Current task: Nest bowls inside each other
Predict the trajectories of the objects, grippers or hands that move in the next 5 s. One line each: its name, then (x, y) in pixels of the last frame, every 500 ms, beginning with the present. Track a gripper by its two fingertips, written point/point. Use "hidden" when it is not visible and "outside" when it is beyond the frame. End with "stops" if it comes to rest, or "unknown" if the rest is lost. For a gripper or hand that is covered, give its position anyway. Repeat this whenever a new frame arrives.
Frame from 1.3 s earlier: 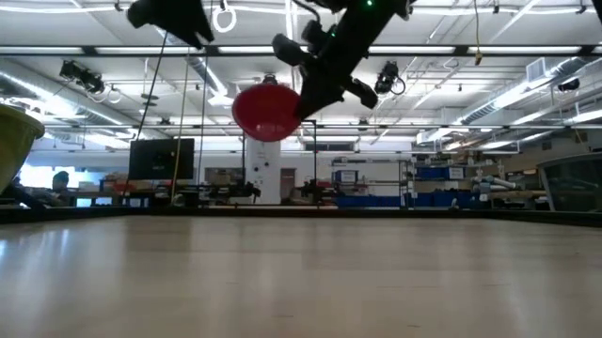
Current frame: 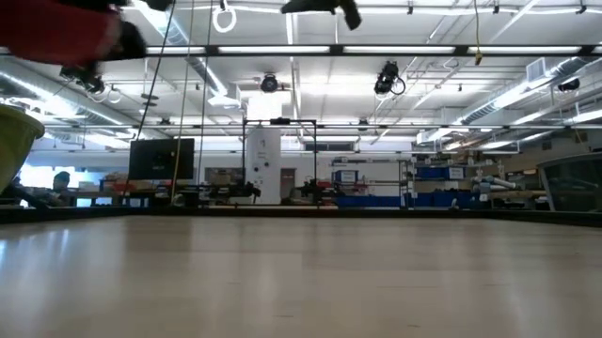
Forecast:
large green bowl: (9, 146) (11, 148) (18, 156) (23, 161) stops
robot's left gripper: (94, 69)/(89, 64) outside (26, 104)/outside outside outside (177, 23)/(177, 23) (152, 46)/(152, 46) (163, 57)/(163, 57) (163, 47)/(163, 47) (139, 62)/(139, 62) (147, 64)/(147, 64)
robot's right gripper: outside/(279, 13) (289, 14)/(303, 30) (299, 26)/(314, 43) outside outside outside (472, 32)/(471, 32) (477, 40)/(477, 40) (485, 44)/(485, 44) stops

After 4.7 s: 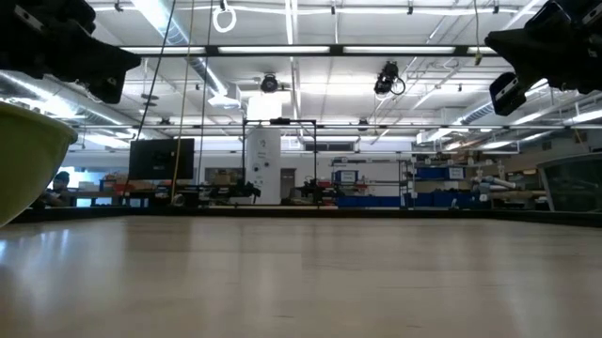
robot's left gripper: (136, 58)/(136, 58) (147, 66)/(147, 66) (146, 80)/(146, 80) (147, 72)/(147, 72) (147, 80)/(147, 80) stops
robot's right gripper: (486, 42)/(486, 42) (486, 43)/(486, 43) (483, 47)/(482, 48) (510, 19)/(510, 19) (497, 44)/(493, 48) stops

